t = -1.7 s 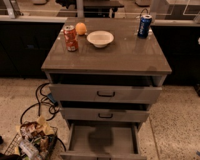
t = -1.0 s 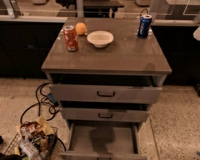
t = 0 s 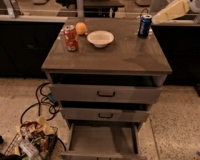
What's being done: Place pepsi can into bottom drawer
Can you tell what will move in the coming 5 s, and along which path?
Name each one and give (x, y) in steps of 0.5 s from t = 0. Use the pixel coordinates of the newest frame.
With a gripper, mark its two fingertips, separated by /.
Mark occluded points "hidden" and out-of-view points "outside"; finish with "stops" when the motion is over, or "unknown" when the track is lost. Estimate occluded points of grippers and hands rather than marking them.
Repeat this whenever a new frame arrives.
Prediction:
blue pepsi can: (144, 27) (144, 27) (144, 27) (144, 27) (144, 27) (144, 27) (144, 27) (144, 27) (142, 27) (139, 27) (138, 27)
robot gripper: (153, 21)/(155, 18) (152, 21)/(154, 17) (151, 21)/(152, 17) (146, 21)/(148, 17) (138, 21)/(140, 17) (134, 25)/(137, 20) (133, 28)/(136, 22) (132, 28)/(136, 23) (132, 27)/(136, 23) stops

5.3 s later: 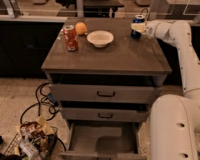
blue pepsi can: (137, 27) (147, 27) (156, 26) (164, 30) (169, 40) (174, 51) (180, 63) (174, 70) (171, 72) (168, 81) (165, 102)
robot gripper: (131, 26)/(135, 23) (140, 26)/(144, 22) (148, 26)/(153, 22) (155, 29)/(161, 24) (160, 40)/(166, 34) (165, 51)/(172, 45) (170, 64)/(177, 57) (165, 72)/(171, 64) (162, 74)/(168, 66) (160, 82)/(165, 74) (157, 105)/(161, 95)

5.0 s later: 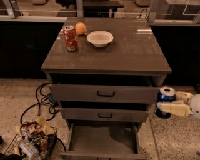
blue pepsi can: (165, 102) (155, 121) (145, 128) (137, 129) (123, 127) (112, 128) (100, 130) (96, 130) (92, 129) (87, 131) (82, 134)
robot gripper: (157, 105)/(161, 95) (148, 124)/(152, 114) (140, 130)/(143, 120) (132, 131)/(136, 122) (118, 130)/(122, 121) (107, 132)/(110, 122) (95, 134)/(98, 124) (91, 134)/(94, 124) (87, 133)/(90, 124) (82, 135)/(84, 126) (78, 137)/(80, 128)

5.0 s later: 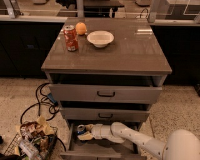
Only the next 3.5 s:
blue pepsi can: (82, 134) (83, 136) (84, 137) (84, 138) (83, 138) (84, 137) (85, 135) (84, 128)
robot gripper: (78, 137)/(80, 128) (78, 138)/(81, 130) (79, 140)/(81, 132) (79, 141)/(82, 133) (79, 141)/(81, 133) (79, 141)/(83, 133) (81, 141)/(88, 130) (78, 147)/(92, 128)

